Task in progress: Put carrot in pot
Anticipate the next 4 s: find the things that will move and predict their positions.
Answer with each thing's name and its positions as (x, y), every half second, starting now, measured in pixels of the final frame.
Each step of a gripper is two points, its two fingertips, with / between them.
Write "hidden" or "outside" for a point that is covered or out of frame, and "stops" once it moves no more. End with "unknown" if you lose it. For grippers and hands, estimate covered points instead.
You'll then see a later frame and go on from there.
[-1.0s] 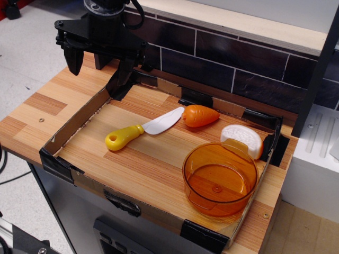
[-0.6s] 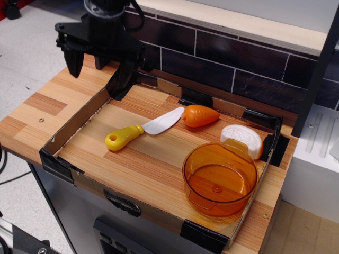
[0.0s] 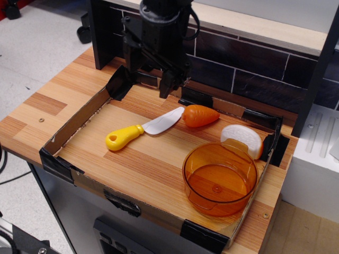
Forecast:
orange toy carrot: (201, 116) (201, 116) (201, 116) (200, 116) (200, 115) (193, 84) (207, 116) (212, 168) (221, 190)
black robot gripper: (131, 72)/(164, 98) (165, 90)/(191, 116) (177, 102)/(200, 126) (180, 109)/(201, 130) (182, 114)/(200, 131) (176, 84)/(196, 104) (189, 115)/(211, 140) (198, 147)/(220, 176) (197, 153)/(222, 188)

